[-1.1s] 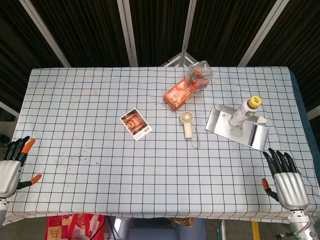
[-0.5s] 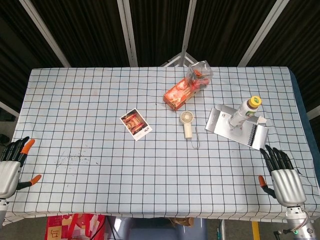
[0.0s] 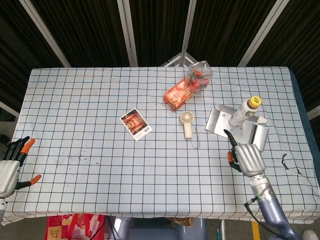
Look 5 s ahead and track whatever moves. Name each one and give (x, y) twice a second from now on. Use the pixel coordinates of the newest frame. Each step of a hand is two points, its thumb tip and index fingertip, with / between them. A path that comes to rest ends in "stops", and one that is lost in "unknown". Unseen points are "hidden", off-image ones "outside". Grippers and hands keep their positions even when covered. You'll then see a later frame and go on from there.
right robot hand: (230, 152)/(225, 130) (198, 142)/(192, 124) (194, 139)/(190, 122) (191, 140)/(186, 123) (190, 140)/(185, 125) (191, 140)/(187, 125) (191, 141)/(186, 125) (191, 140)/(187, 124) (193, 141)/(189, 124) (193, 142)/(189, 125) (198, 136)/(193, 118)

